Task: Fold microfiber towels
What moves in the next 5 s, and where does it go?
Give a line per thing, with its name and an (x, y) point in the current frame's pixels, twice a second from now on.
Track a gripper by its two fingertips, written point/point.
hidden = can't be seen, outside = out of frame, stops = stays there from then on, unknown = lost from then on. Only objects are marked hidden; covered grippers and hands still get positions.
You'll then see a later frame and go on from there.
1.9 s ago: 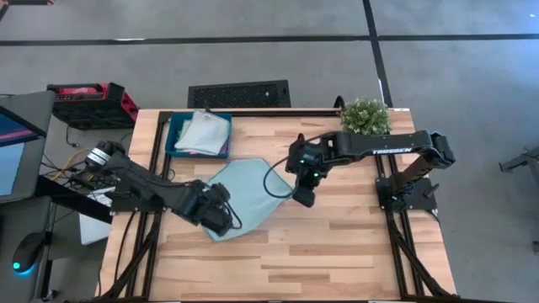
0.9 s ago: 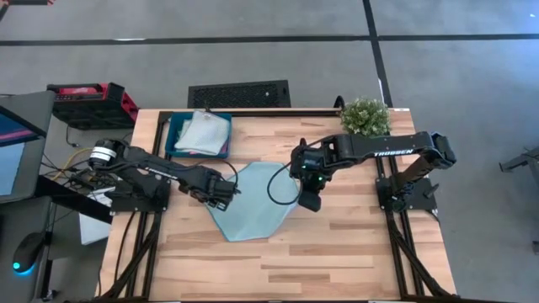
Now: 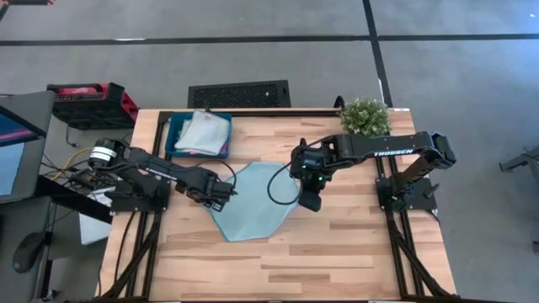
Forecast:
robot's left gripper: (200, 196)/(207, 199) (203, 201)/(204, 201) (204, 201)/(204, 201) (203, 204)/(203, 204) (203, 207)/(203, 207) stops
robot's right gripper: (301, 197)/(301, 197) (302, 195)/(302, 195) (301, 199)/(302, 194) (287, 184)/(291, 176) (278, 171)/(283, 166) (273, 165)/(279, 160) (273, 164)/(280, 160) (273, 169)/(280, 164) (269, 174)/(274, 168) (263, 172)/(267, 166) (265, 165)/(266, 165)

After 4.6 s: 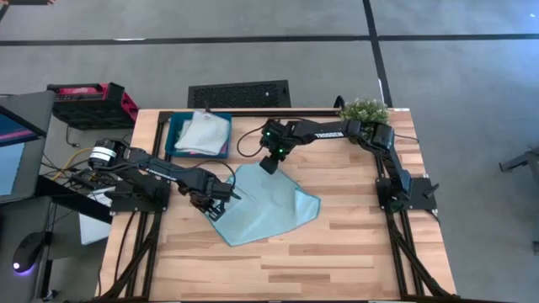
light blue microfiber towel: (261, 204) (261, 204) (264, 199) (266, 169) (275, 127) (279, 96) (286, 130) (284, 166) (286, 176) (288, 175) (292, 169)
robot's left gripper: (204, 208)/(204, 208) (204, 208)/(204, 208) (207, 200)/(207, 200) (203, 172)/(203, 172) (215, 126)/(215, 126) (227, 86)/(227, 86) (232, 129)/(232, 129) (228, 182)/(228, 182) (234, 206)/(234, 206) (238, 186)/(238, 186) (242, 164)/(242, 164)
robot's right gripper: (264, 169)/(268, 163) (264, 165)/(264, 164) (264, 158)/(264, 158) (281, 136)/(281, 136) (311, 99)/(311, 99) (322, 76)/(322, 76) (327, 125)/(327, 125) (327, 173)/(327, 173) (331, 193)/(331, 193) (333, 176)/(333, 176) (333, 157)/(333, 157)

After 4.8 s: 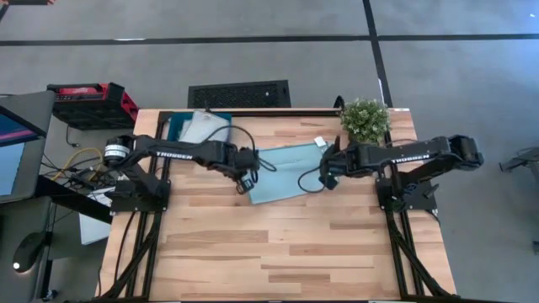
light blue microfiber towel: (291, 172) (293, 166) (294, 166) (294, 166) (294, 166) (294, 166) (294, 166) (286, 167) (279, 169) (261, 173) (253, 173)
robot's left gripper: (241, 172)/(241, 172) (244, 163)/(244, 163) (244, 159)/(244, 159) (249, 149)/(252, 154) (257, 161)/(260, 168) (259, 167)/(263, 174) (259, 168)/(263, 175) (260, 172)/(264, 179) (260, 172)/(264, 180) (261, 170)/(265, 178) (253, 166)/(257, 174)
robot's right gripper: (334, 163)/(334, 163) (334, 152)/(334, 152) (333, 150)/(334, 149) (331, 151)/(335, 147) (331, 184)/(331, 175) (334, 184)/(333, 174) (335, 181)/(335, 174) (323, 171)/(323, 171) (295, 166)/(295, 166) (267, 173)/(267, 173) (258, 170)/(258, 170)

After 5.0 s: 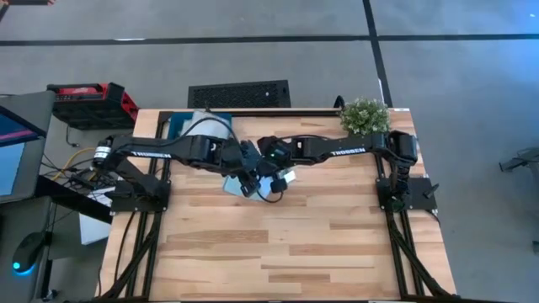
light blue microfiber towel: (253, 173) (248, 173) (248, 173) (248, 173) (247, 173) (247, 173) (247, 173) (246, 173) (243, 173) (240, 173) (238, 173)
robot's left gripper: (253, 166)/(257, 174) (226, 164)/(232, 171) (237, 174)/(242, 180) (250, 176)/(255, 182) (248, 168)/(254, 173) (254, 173)/(259, 178) (252, 167)/(258, 172) (255, 170)/(255, 170) (242, 172)/(242, 172) (223, 170)/(223, 170) (222, 173)/(224, 173)
robot's right gripper: (258, 170)/(258, 170) (253, 169)/(253, 169) (254, 170)/(254, 170) (256, 170)/(256, 170) (256, 170)/(256, 170) (256, 170)/(256, 170) (256, 170)/(256, 170) (256, 170)/(256, 169) (268, 169)/(266, 161) (278, 165)/(277, 156) (279, 165)/(277, 157)

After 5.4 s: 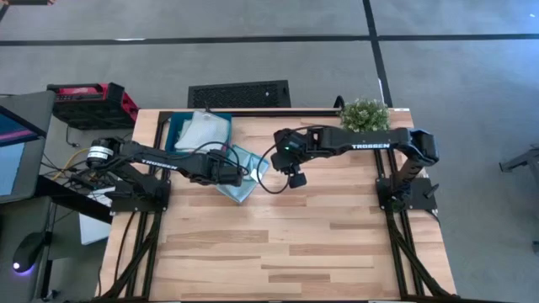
robot's left gripper: (219, 172)/(226, 173) (216, 168)/(224, 170) (216, 161)/(224, 163) (216, 162)/(224, 164) (216, 162)/(224, 164) (216, 161)/(224, 164) (213, 162)/(221, 164) (212, 165)/(220, 167) (212, 166)/(220, 168) (209, 184)/(217, 185) (211, 190)/(218, 188)
robot's right gripper: (278, 168)/(275, 160) (260, 174)/(256, 167) (252, 180)/(248, 173) (249, 182)/(245, 176) (252, 175)/(249, 169) (246, 156)/(246, 154) (246, 146)/(246, 143) (248, 151)/(248, 149) (249, 151)/(249, 143) (264, 155)/(265, 142) (269, 157)/(269, 144)

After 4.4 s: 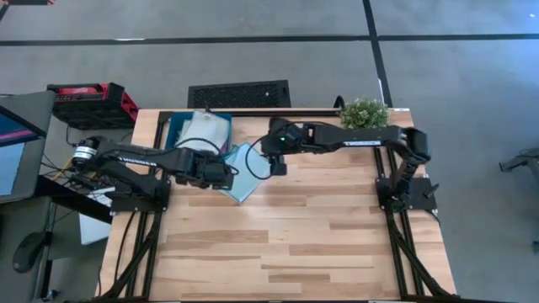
light blue microfiber towel: (241, 172) (241, 172) (241, 172) (241, 172) (242, 172) (243, 172) (243, 171) (246, 170) (248, 168) (247, 162) (226, 155)
robot's left gripper: (210, 179)/(218, 180) (209, 188)/(217, 188) (212, 189)/(219, 187) (216, 185)/(223, 183) (220, 184)/(226, 182) (223, 186)/(229, 184) (222, 184)/(228, 182) (226, 186)/(230, 185) (237, 184)/(237, 184) (227, 160)/(227, 160) (202, 128)/(202, 128)

